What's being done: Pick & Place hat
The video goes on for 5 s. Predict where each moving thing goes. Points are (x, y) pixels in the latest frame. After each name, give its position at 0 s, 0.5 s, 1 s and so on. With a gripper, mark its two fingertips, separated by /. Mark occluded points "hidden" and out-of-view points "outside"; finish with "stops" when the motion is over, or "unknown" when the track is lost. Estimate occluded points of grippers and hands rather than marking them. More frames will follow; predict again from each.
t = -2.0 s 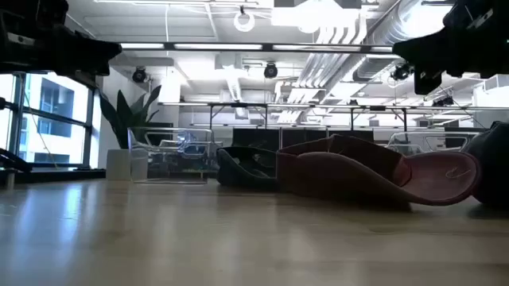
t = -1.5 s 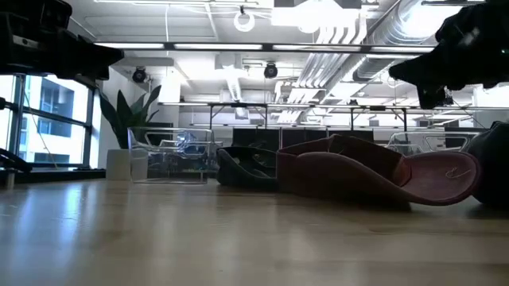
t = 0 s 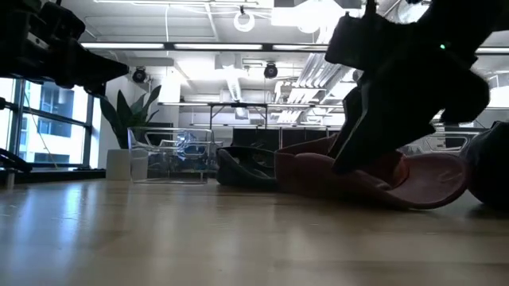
maroon baseball cap: (369, 173) (371, 169) (356, 150) (337, 65) (309, 16) hidden hidden hidden (258, 4) (251, 84) (264, 46)
dark gray-green baseball cap: (258, 168) (257, 168) (256, 165) (253, 155) (247, 167) stops
robot's left gripper: (126, 69)/(126, 69) (130, 71)/(130, 71) (130, 51)/(130, 51) (132, 16)/(132, 16) (151, 2)/(151, 2) (184, 3)/(184, 3) outside outside (245, 8)/(245, 8) (223, 84)/(223, 84) (241, 63)/(241, 63)
robot's right gripper: (337, 170)/(330, 164) (368, 177)/(371, 162) (368, 132)/(369, 131) (384, 12)/(383, 14) outside outside outside outside outside/(291, 5) (344, 53)/(344, 63) outside

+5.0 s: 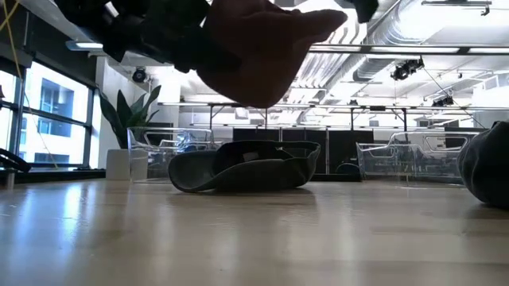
maroon baseball cap: (264, 46) (263, 47) (261, 43) (259, 31) (271, 30) (268, 35) (267, 42) (265, 46) (267, 46) (269, 38) (269, 35)
robot's left gripper: (241, 63)/(241, 63) (242, 64)/(242, 64) (238, 63)/(238, 63) (237, 54)/(237, 54) (242, 68)/(242, 68) (241, 73)/(241, 73) (237, 79)/(237, 79) (235, 82)/(235, 82) (237, 79)/(236, 79) (240, 70)/(240, 70) (240, 71)/(239, 72)
robot's right gripper: outside (286, 18)/(287, 27) outside outside outside outside (313, 60)/(313, 60) (262, 72)/(262, 72) (248, 18)/(248, 18) (249, 14)/(249, 15) (298, 62)/(298, 62)

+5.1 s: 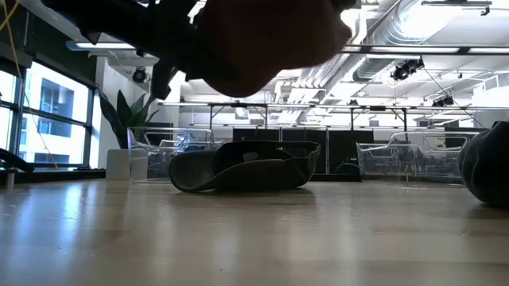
maroon baseball cap: (269, 35) (268, 34) (264, 37) (270, 34) (247, 55) (207, 92) (197, 114) (188, 136) (186, 141) stops
robot's left gripper: (239, 72)/(239, 72) (241, 72)/(241, 72) (242, 75)/(242, 75) (199, 89)/(188, 92) (160, 81)/(152, 78) (146, 89)/(145, 82) (144, 78)/(144, 70) (145, 78)/(145, 71) (141, 82)/(142, 76) (165, 91)/(165, 87) (214, 121)/(214, 116)
robot's right gripper: (296, 43)/(295, 43) outside/(332, 10) (308, 14)/(305, 14) outside (243, 11)/(242, 11) (204, 65)/(204, 65) (196, 93)/(196, 92) (197, 94)/(197, 91) (215, 85)/(219, 81) (268, 66)/(266, 71) (331, 61)/(331, 62)

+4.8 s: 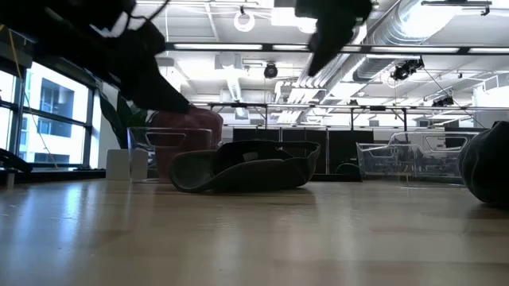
dark gray-green baseball cap: (247, 167) (247, 167) (250, 168) (295, 131) (316, 60) (284, 13) (291, 16) (292, 16) (293, 16) (289, 17) (295, 21)
robot's left gripper: (190, 110)/(189, 105) (238, 148)/(238, 148) (258, 176)/(261, 181) (255, 161)/(255, 162) (276, 20)/(275, 20) outside outside outside outside outside outside
robot's right gripper: (314, 72)/(312, 74) (341, 13)/(340, 14) outside outside outside outside outside outside outside outside outside

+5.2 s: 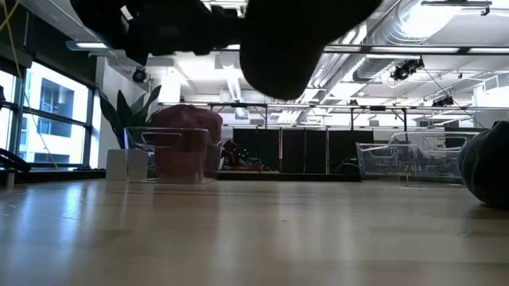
dark gray-green baseball cap: (304, 25) (317, 33) (320, 48) (319, 50) (314, 58) (312, 58) (318, 49) (322, 52) (324, 44) (326, 43) (342, 51)
robot's left gripper: (252, 26)/(252, 26) (263, 42)/(263, 42) (260, 53)/(260, 53) (259, 52)/(259, 52) (259, 62)/(259, 62) (259, 59)/(259, 59) (255, 54)/(255, 54) (254, 49)/(254, 49) (258, 40)/(258, 40) (259, 38)/(259, 38) (257, 57)/(247, 62)
robot's right gripper: outside outside (368, 37)/(367, 38) (349, 56)/(349, 56) (316, 51)/(316, 51) (316, 41)/(315, 41) (348, 54)/(348, 55) outside/(366, 4) (424, 50)/(384, 42) (405, 54)/(402, 54) (414, 4)/(409, 7)

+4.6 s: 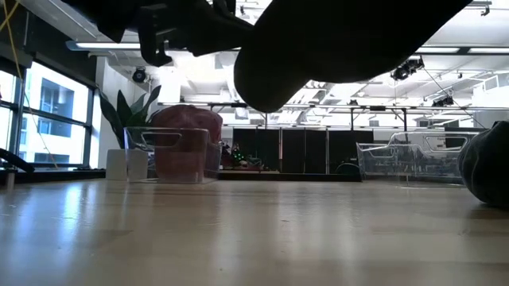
dark gray-green baseball cap: (326, 43) (346, 53) (365, 63) (383, 99) (389, 130) (389, 135) stops
robot's left gripper: (259, 38)/(259, 38) (256, 67)/(245, 74) (253, 79)/(244, 89) (252, 82)/(242, 92) (248, 88)/(238, 98) (248, 88)/(238, 98) (247, 90)/(237, 100) (221, 116)/(214, 126) (224, 114)/(217, 122) (224, 115)/(217, 120) (218, 122)/(212, 126)
robot's right gripper: (408, 54)/(402, 54) (408, 5)/(406, 7) (375, 33)/(374, 33) (395, 75)/(394, 75) (396, 104)/(394, 103) (398, 108)/(396, 105) (385, 84)/(392, 81) (362, 79)/(362, 83) outside outside/(395, 32) outside/(506, 18)

